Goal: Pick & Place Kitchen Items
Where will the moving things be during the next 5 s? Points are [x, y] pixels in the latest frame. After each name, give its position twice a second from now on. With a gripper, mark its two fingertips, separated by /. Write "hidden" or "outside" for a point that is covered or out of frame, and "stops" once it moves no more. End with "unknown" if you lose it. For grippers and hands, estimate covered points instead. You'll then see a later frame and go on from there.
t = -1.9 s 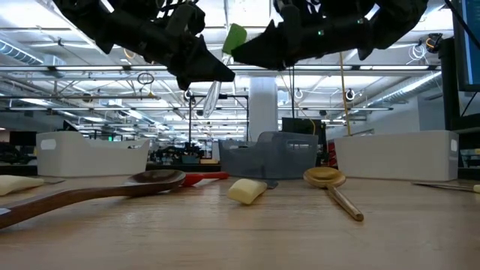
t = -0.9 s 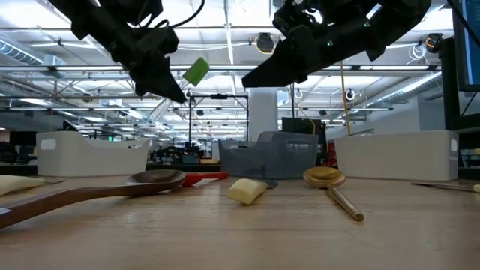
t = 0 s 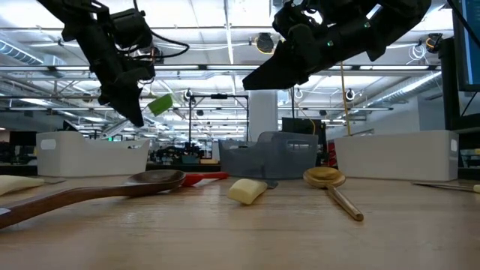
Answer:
green spatula with clear handle: [137, 116] [113, 126] [104, 128] [96, 139] hidden hidden hidden hidden hidden hidden hidden
robot's left gripper: [142, 126]/[142, 126] [113, 136]/[113, 136] [104, 138]/[104, 138] [102, 147]/[102, 147] [90, 162]/[92, 163] [87, 160]/[93, 162] [108, 148]/[115, 148] [135, 136]/[142, 134] [141, 129]/[147, 122] [125, 101]/[133, 92] [70, 104]/[83, 97]
robot's right gripper: [246, 82]/[247, 86] [246, 83]/[247, 87] [246, 83]/[247, 87] [252, 92]/[252, 95] [253, 94]/[253, 97] [253, 93]/[253, 96] [253, 92]/[253, 97] [253, 92]/[253, 97] [253, 93]/[253, 97] [254, 93]/[254, 98] [258, 101]/[257, 103]

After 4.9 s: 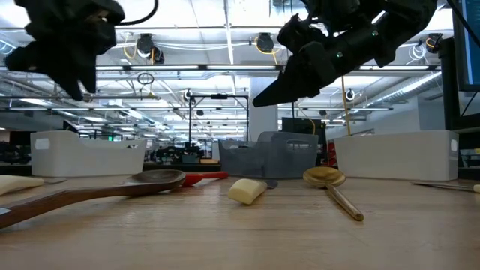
robot's left gripper: [82, 101]/[93, 94] [33, 118]/[51, 114] [26, 124]/[46, 119] [27, 124]/[46, 119] [27, 124]/[46, 119] [13, 123]/[34, 118] [8, 121]/[32, 115] outside/[19, 139] outside/[26, 151] [13, 169]/[40, 166] outside/[17, 189]
robot's right gripper: [258, 101]/[257, 104] [258, 102]/[256, 103] [255, 84]/[253, 93] [249, 79]/[249, 87] [249, 78]/[249, 86] [250, 79]/[249, 85] [250, 80]/[248, 84] [246, 70]/[245, 74] stops

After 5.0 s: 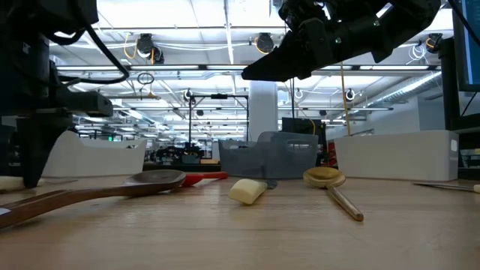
cream-handled knife: [24, 183] [25, 183] [29, 183] [33, 182] [47, 177] [101, 121] [171, 89] [194, 63] [218, 37] [232, 23] [237, 31]
robot's left gripper: outside/[17, 189] outside/[9, 190] outside/[12, 190] [3, 187]/[7, 188] [32, 178]/[36, 178] [105, 122]/[108, 121] [171, 92]/[173, 91] [223, 45]/[224, 43] [233, 24]/[234, 20] [233, 25]/[234, 22] [231, 35]/[231, 33]
robot's right gripper: [247, 72]/[245, 76] [247, 72]/[246, 76] [247, 73]/[246, 77] [247, 73]/[246, 76] [247, 72]/[246, 76] [243, 60]/[242, 64] [241, 53]/[241, 61] [238, 49]/[242, 60] [225, 33]/[229, 48] [216, 36]/[217, 46] [216, 48]/[216, 53]

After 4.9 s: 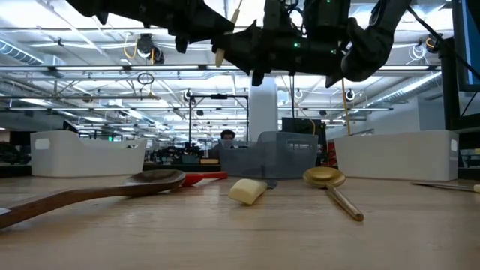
cream-handled knife: [232, 26] [258, 52] [284, 78] [295, 93] [297, 103] [299, 125] [289, 130] [278, 136] [266, 140] [254, 144] [250, 147]
translucent gray bin: [269, 157] [269, 157] [269, 157] [269, 157] [269, 157] [268, 157] [265, 157] [260, 157] [253, 157] [246, 157] [243, 157]
robot's left gripper: [232, 30]/[233, 27] [223, 58]/[225, 54] [210, 83]/[212, 80] [200, 97]/[202, 96] [196, 103]/[199, 102] [196, 103]/[199, 102] [196, 103]/[199, 102] [196, 103]/[199, 102] [193, 107]/[195, 107] stops
robot's right gripper: [216, 45]/[217, 49] [226, 63]/[227, 68] [279, 96]/[282, 97] [310, 97]/[313, 99] [323, 120]/[326, 121] [317, 121]/[322, 125] [305, 126]/[311, 131] [299, 132]/[305, 137] [289, 131]/[296, 137] [278, 128]/[283, 134] [274, 126]/[279, 134]

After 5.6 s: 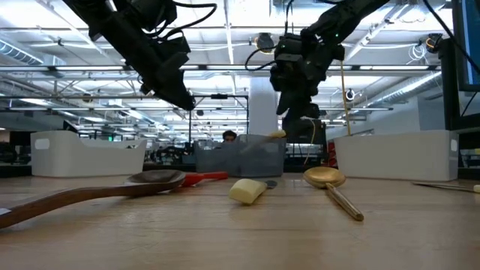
cream-handled knife: [251, 190] [251, 190] [251, 190] [251, 190] [251, 190] [242, 188] [241, 186] [235, 106] [218, 42] [217, 69] [216, 97]
robot's left gripper: [191, 109]/[193, 108] [170, 124]/[172, 121] [119, 136]/[123, 133] [125, 133]/[129, 131] [134, 130]/[138, 127] [137, 129]/[140, 126] [137, 129]/[140, 126] [138, 128]/[141, 126] [140, 127]/[143, 126] [143, 126]/[146, 124] [187, 83]/[190, 84]
robot's right gripper: [280, 112]/[286, 122] [275, 91]/[278, 100] [248, 53]/[243, 64] [289, 70]/[263, 76] [286, 93]/[245, 100] [259, 191]/[230, 186] [250, 195]/[243, 193] [231, 113]/[227, 112] [220, 23]/[217, 23] [207, 70]/[206, 69] [214, 91]/[212, 90]

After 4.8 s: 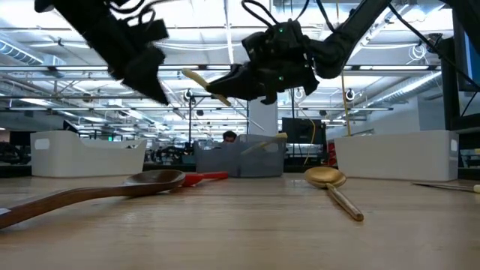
cream-handled knife: [246, 150] [245, 150] [242, 151] [239, 153] [244, 152] [244, 153] [240, 153] stops
cream-handled knife: [219, 97] [213, 98] [211, 100] [214, 109] [221, 113] [224, 123] [224, 139] [224, 152] stops
robot's left gripper: [167, 102]/[170, 103] [194, 77]/[198, 78] [210, 69]/[213, 69] [211, 78]/[214, 78] [205, 94]/[208, 92] [231, 77]/[233, 74] [233, 90]/[236, 87] [229, 99]/[232, 96] [218, 112]/[220, 110] [185, 110]/[187, 109] [183, 110]/[184, 108]
robot's right gripper: [212, 88]/[210, 87] [214, 91]/[213, 90] [213, 90]/[212, 88] [216, 103]/[215, 102] [226, 113]/[225, 112] [222, 95]/[222, 94] [230, 117]/[231, 116] [240, 134]/[245, 133] [251, 117]/[256, 114] [267, 93]/[269, 91] [264, 72]/[262, 73]

